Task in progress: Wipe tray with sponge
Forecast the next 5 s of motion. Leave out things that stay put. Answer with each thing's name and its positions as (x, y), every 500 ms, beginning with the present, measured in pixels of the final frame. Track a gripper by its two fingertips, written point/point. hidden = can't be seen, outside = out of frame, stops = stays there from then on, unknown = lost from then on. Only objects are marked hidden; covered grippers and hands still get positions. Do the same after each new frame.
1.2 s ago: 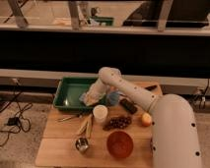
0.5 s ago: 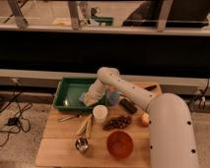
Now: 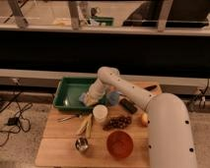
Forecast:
blue sponge: (85, 99) (85, 99) (87, 101) (88, 103) stops
robot gripper: (84, 101)/(87, 106) (84, 101)/(87, 106) (83, 101)/(88, 107) (83, 101)/(88, 108) (83, 100)/(87, 108) (82, 98)/(86, 107) (81, 96)/(85, 106) (78, 91)/(83, 101) stops

